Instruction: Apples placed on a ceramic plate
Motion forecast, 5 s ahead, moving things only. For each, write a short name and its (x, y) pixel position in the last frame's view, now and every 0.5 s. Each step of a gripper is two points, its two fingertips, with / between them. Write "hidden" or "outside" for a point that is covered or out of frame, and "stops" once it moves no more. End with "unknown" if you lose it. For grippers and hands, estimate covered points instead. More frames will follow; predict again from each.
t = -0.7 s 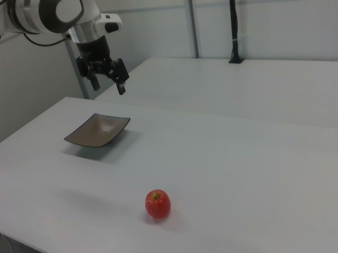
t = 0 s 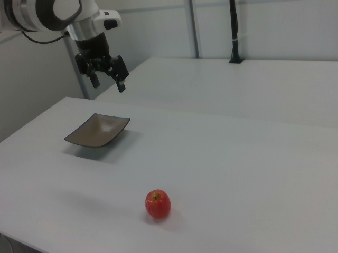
red apple: (158, 204) (158, 204) (158, 204) (158, 204) (158, 204) (158, 204) (158, 204) (158, 203) (157, 192) (156, 180) (153, 167)
gripper: (122, 91)/(99, 87) (121, 91)/(96, 88) (127, 111)/(98, 111) (137, 140)/(107, 139) (148, 161)/(120, 159) (160, 176)/(133, 175) (168, 185)/(141, 186) (174, 199)/(147, 202) (174, 206)/(148, 209) (174, 202)/(152, 205) (168, 169)/(145, 172)

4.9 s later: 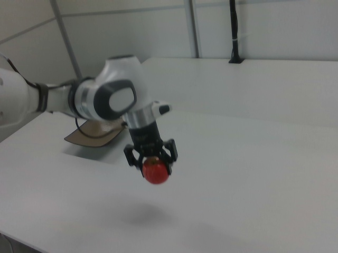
red apple: (156, 170) (131, 142) (106, 115) (91, 102) (92, 115) (94, 125) (95, 127) (97, 129) stops
gripper: (170, 174)/(147, 177) (146, 127)/(122, 129) (114, 103)/(94, 103) (101, 107)/(85, 105) (100, 119)/(86, 117) (103, 132)/(89, 130) (105, 134)/(90, 133) (107, 131)/(89, 129) (104, 100)/(86, 98) (103, 82)/(84, 78) (102, 85)/(83, 80)

